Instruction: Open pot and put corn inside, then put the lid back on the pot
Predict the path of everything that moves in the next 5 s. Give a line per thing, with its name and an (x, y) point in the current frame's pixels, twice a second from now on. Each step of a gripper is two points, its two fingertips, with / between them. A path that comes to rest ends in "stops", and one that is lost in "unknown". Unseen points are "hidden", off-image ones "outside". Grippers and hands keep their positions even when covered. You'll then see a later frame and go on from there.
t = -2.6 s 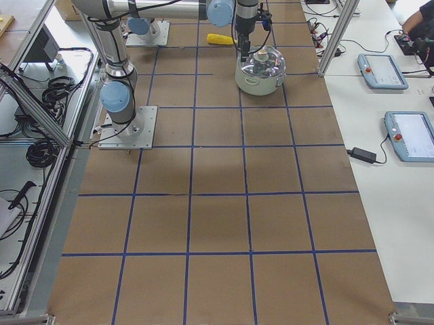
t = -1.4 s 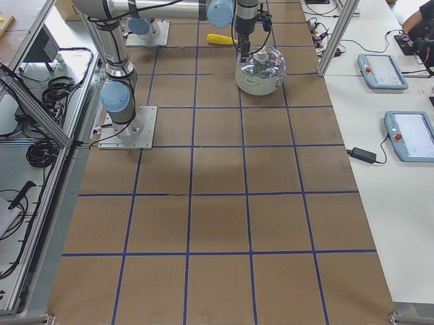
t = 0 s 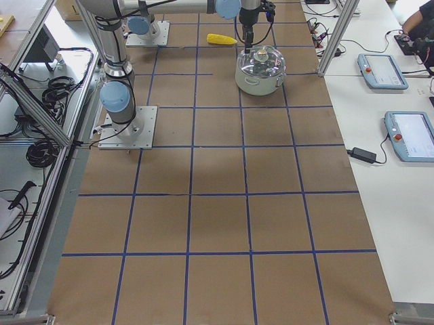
glass pot lid: (261, 61) (261, 61) (261, 61) (261, 61) (261, 61) (261, 59) (261, 56) (258, 55) (254, 55) (250, 55) (246, 58)
robot's left gripper: outside outside outside outside outside outside outside outside (222, 5)/(221, 13) (220, 23)/(217, 31) (219, 33)/(217, 41)
robot's right gripper: (246, 40)/(248, 52) (256, 37)/(257, 49) (263, 41)/(264, 53) (265, 45)/(266, 57) (264, 48)/(265, 58) (263, 51)/(264, 57) (262, 48)/(262, 54) (262, 42)/(263, 48) (261, 40)/(262, 47) (256, 44)/(257, 51) (250, 47)/(250, 55)

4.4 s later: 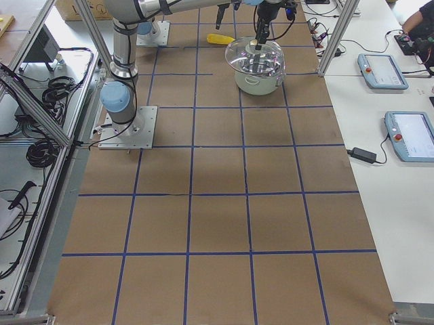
glass pot lid: (250, 55) (246, 57) (243, 60) (240, 61) (240, 61) (240, 61) (241, 62) (243, 65) (242, 65) (241, 64) (241, 61)
yellow corn cob: (222, 39) (222, 39) (222, 39) (226, 35) (238, 31) (253, 32) (266, 35) (268, 46) (265, 55) (260, 64) (257, 69)
robot's left gripper: (220, 20)/(218, 28) (220, 32)/(218, 40) (218, 35)/(217, 42) (221, 35)/(221, 37) (232, 27)/(232, 29) (245, 25)/(245, 27) (258, 37)/(259, 39) (260, 47)/(261, 50) (257, 56)/(258, 58) (256, 54)/(259, 61) (257, 36)/(260, 45)
robot's right gripper: (257, 43)/(258, 50) (250, 47)/(251, 54) (248, 48)/(249, 55) stops

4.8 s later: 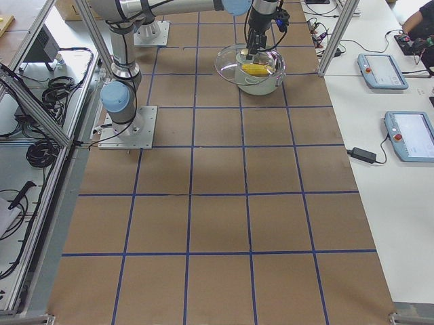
glass pot lid: (241, 64) (241, 58) (247, 55) (253, 55) (254, 57) (256, 59) stops
robot's left gripper: (257, 45)/(260, 53) (253, 13)/(255, 22) outside outside stops
robot's right gripper: (248, 51)/(249, 59) (247, 45)/(248, 52) (250, 39)/(252, 46) (256, 45)/(258, 51) (258, 50)/(260, 56) stops

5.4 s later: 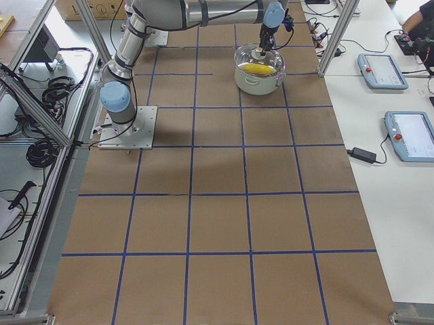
robot's right gripper: (260, 50)/(262, 56) (261, 50)/(263, 56) (263, 49)/(265, 55) (264, 49)/(266, 55) (263, 49)/(265, 55) (263, 49)/(265, 55) (262, 50)/(264, 56) (263, 51)/(265, 57) (263, 48)/(267, 57) (267, 39)/(270, 51) (260, 38)/(263, 51)

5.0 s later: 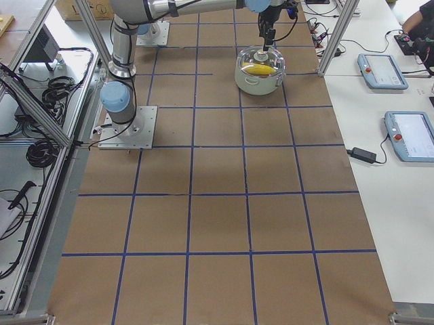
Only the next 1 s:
robot's right gripper: (261, 38)/(265, 51) (246, 45)/(249, 58) (243, 49)/(245, 62)

